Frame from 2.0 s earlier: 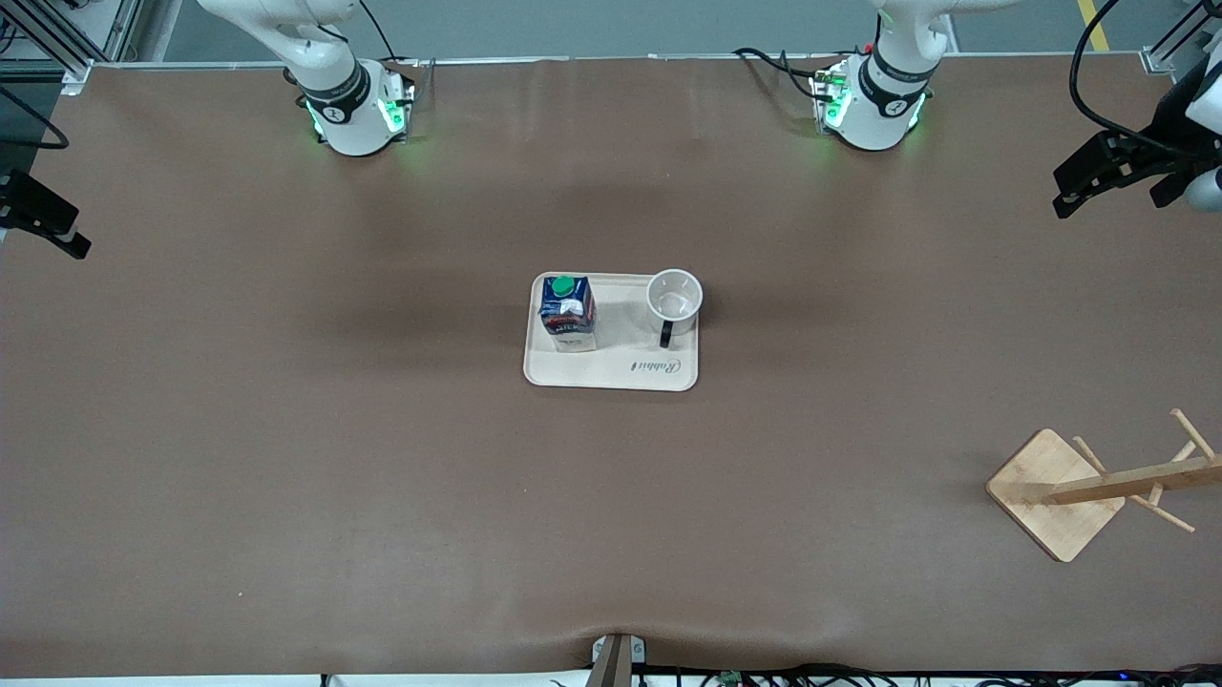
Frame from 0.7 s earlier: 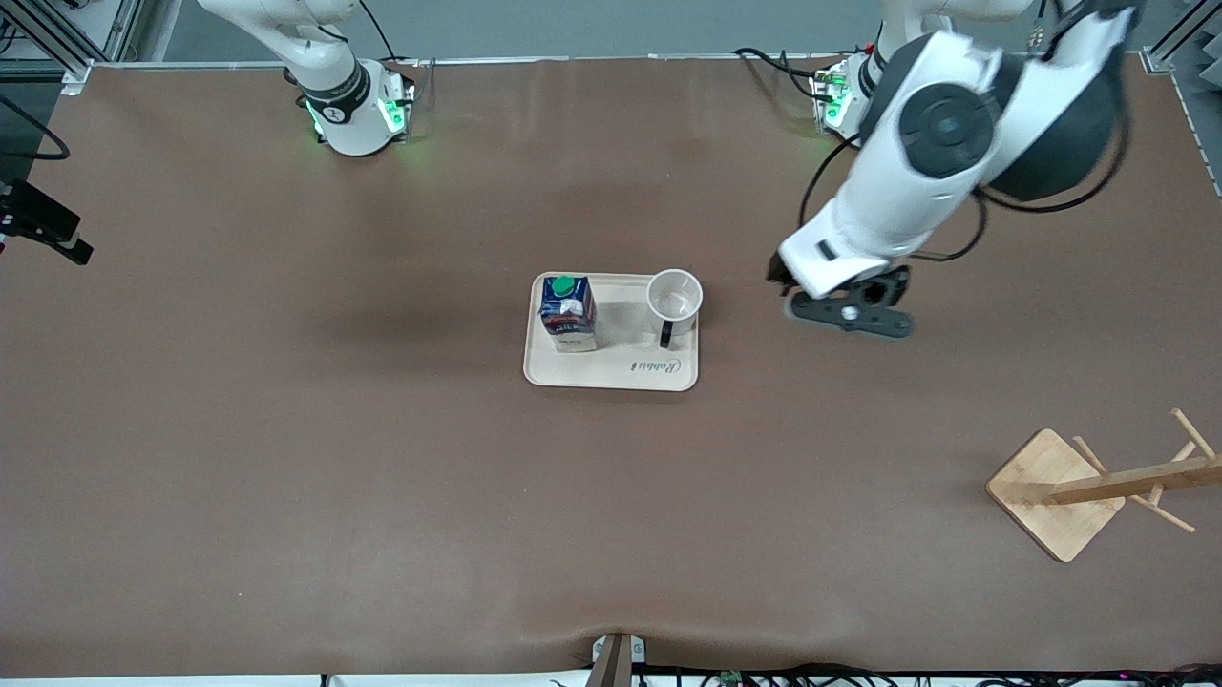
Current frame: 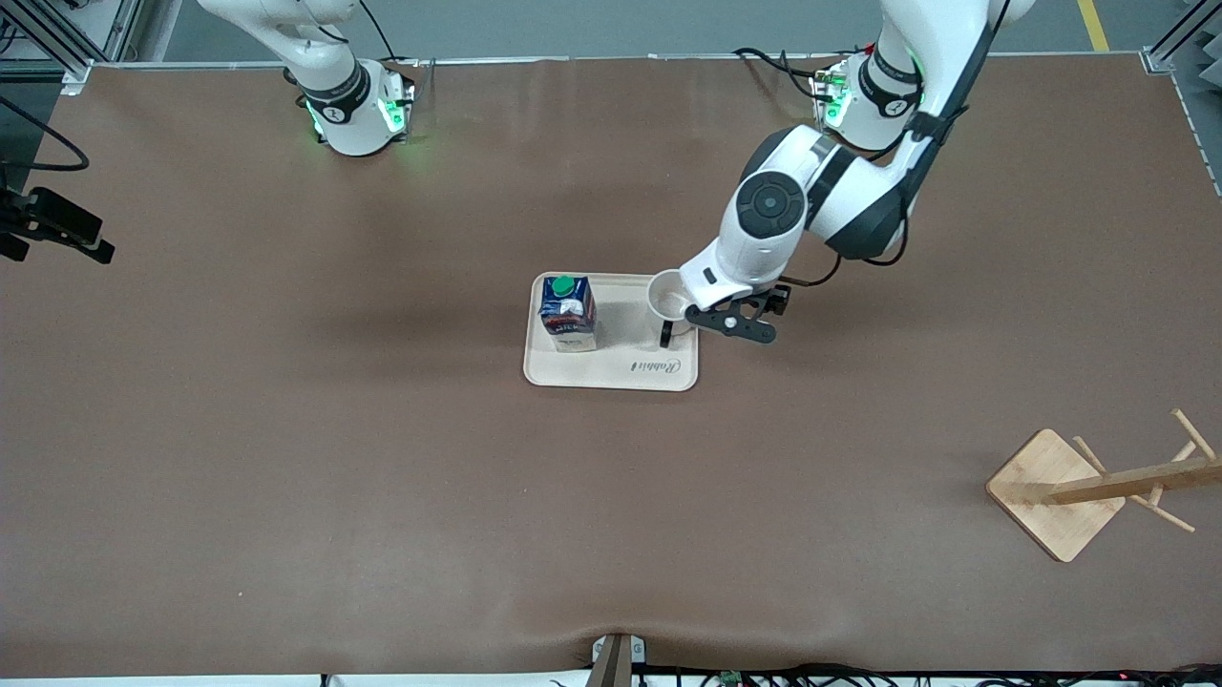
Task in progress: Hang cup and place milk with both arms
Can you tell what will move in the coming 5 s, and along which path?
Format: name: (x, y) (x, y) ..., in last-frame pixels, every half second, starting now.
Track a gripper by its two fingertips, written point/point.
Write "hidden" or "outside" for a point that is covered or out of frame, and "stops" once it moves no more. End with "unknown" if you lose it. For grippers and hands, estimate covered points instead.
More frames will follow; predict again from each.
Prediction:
white smiley mug: (672, 305) (672, 305) (687, 319) (712, 342) (741, 365) (859, 374) (943, 374) (1007, 369) (1071, 364) (1129, 353) (1146, 351)
robot's left gripper: (708, 294)/(758, 307) (688, 299)/(723, 307) (696, 305)/(700, 306) (688, 324)/(691, 324) (774, 365)/(778, 366) (889, 377)/(893, 377) (989, 386)/(993, 387) (1059, 393)/(1063, 394) (1103, 376)/(1107, 377) (1172, 367)/(1176, 369) (1186, 366)/(1190, 368)
robot's right gripper: (29, 255)/(109, 257) (49, 257)/(127, 257) (67, 269)/(143, 269) (89, 276)/(162, 276) (145, 281)/(206, 281) (171, 290)/(231, 288) (232, 313)/(293, 304) (376, 300)/(439, 299) (508, 272)/(566, 284) (530, 265)/(583, 282) (544, 260)/(596, 278)

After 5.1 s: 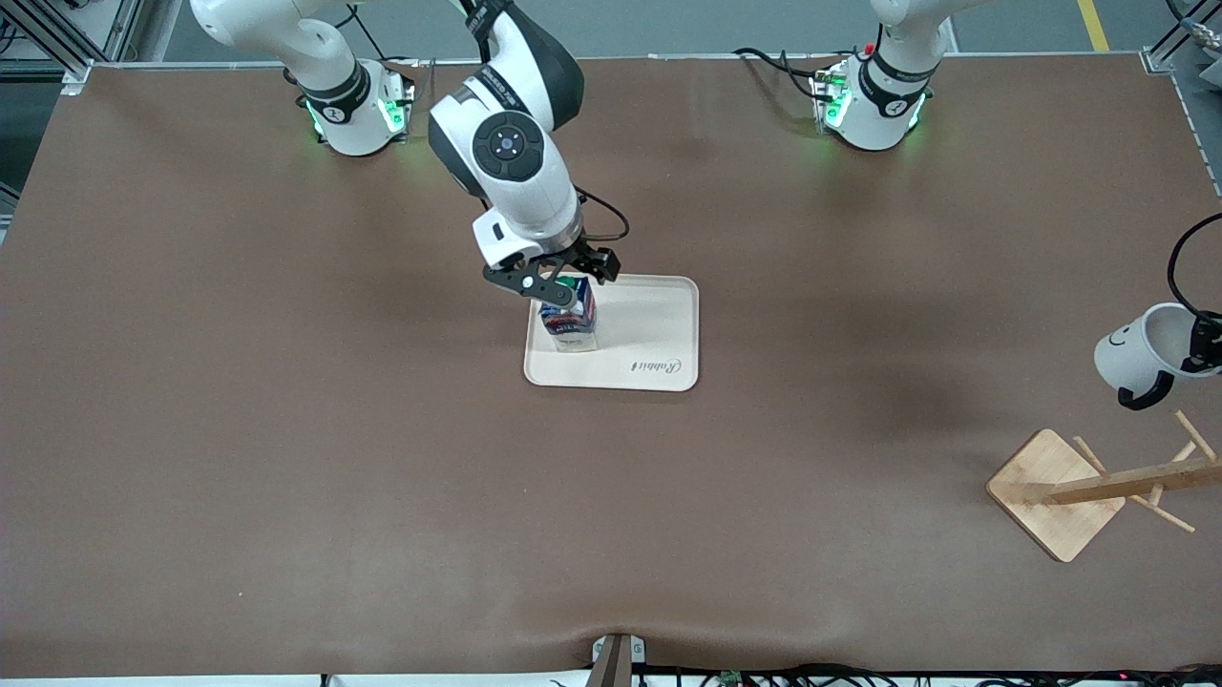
white smiley mug: (1148, 351) (1159, 367) (1168, 380) (1163, 410) (1141, 460) (1140, 450) stops
blue milk carton: (567, 311) (563, 317) (563, 324) (575, 330) (581, 328) (575, 328) (575, 330) (576, 331) (577, 332) (578, 332) (510, 321)
robot's left gripper: (1189, 369)/(1194, 371) (1209, 388)/(1213, 390) (1216, 397)/(1220, 399) (1218, 402)/outside (1190, 398)/outside (1155, 380)/outside (1106, 355)/(1186, 365) (1068, 311)/(1151, 319) (1066, 255)/(1153, 260) (1079, 240)/(1164, 240) (1085, 241)/(1171, 241)
robot's right gripper: (549, 262)/(602, 279) (545, 283)/(596, 295) (559, 286)/(580, 294) (559, 273)/(560, 274) (545, 266)/(574, 279) (528, 236)/(579, 262) (504, 249)/(554, 281) (524, 285)/(570, 317) (549, 290)/(593, 320) (568, 316)/(601, 341) (503, 295)/(537, 328)

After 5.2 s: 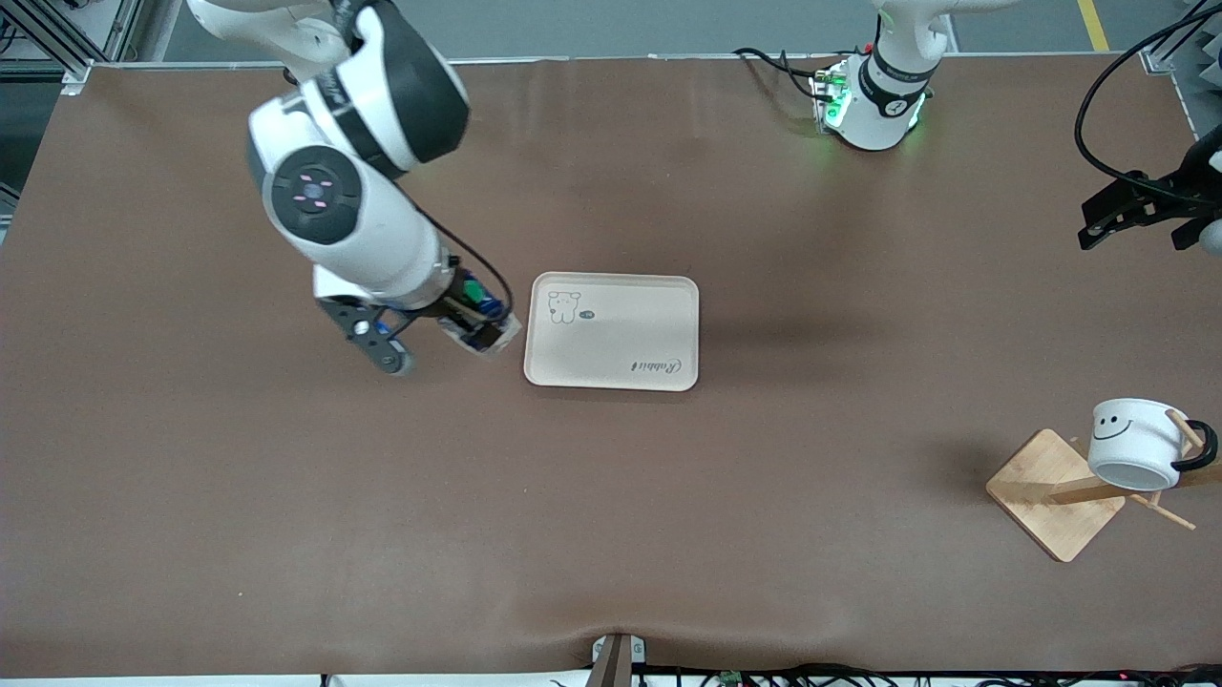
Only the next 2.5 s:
blue milk carton: (475, 315) (343, 346) (252, 376) (252, 369) (256, 355) (254, 353)
robot's left gripper: (1086, 242)/(1171, 242) (1081, 241)/(1168, 242) (1074, 241)/(1158, 243) (1064, 241)/(1149, 244) stops
robot's right gripper: (456, 294)/(490, 327) (299, 333)/(340, 357) (210, 371)/(252, 379) (221, 361)/(259, 364) (218, 349)/(255, 354) (211, 345)/(261, 352)

